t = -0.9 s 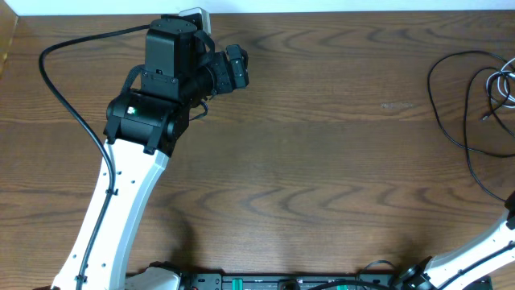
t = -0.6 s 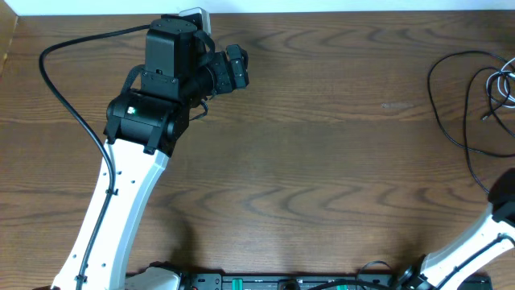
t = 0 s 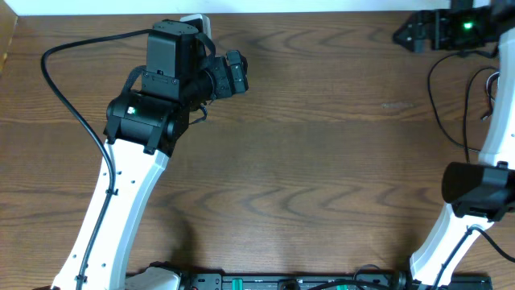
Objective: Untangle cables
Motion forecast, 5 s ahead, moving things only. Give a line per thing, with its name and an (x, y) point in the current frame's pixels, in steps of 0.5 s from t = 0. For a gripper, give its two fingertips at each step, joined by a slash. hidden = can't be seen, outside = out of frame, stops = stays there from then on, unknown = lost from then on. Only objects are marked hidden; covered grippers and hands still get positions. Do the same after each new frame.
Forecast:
robot's right gripper: (394, 37)/(430, 36) (379, 40)/(414, 37) (381, 47)/(421, 44) (396, 57)/(443, 51) outside outside (426, 44)/(490, 29) (398, 131)/(452, 121) (380, 159)/(428, 149) (376, 166)/(422, 156) (376, 166)/(422, 156)

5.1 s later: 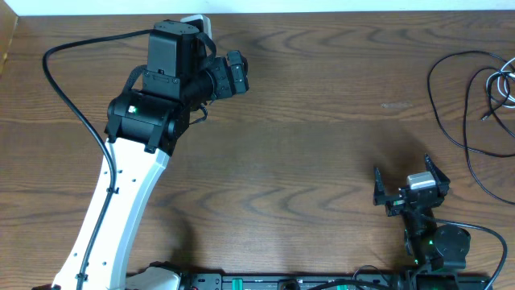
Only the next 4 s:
robot's left gripper: (204, 69)/(246, 63) (199, 72)/(242, 66) (163, 88)/(205, 79) (150, 134)/(190, 129) (149, 158)/(188, 155) (153, 165)/(191, 162) stops

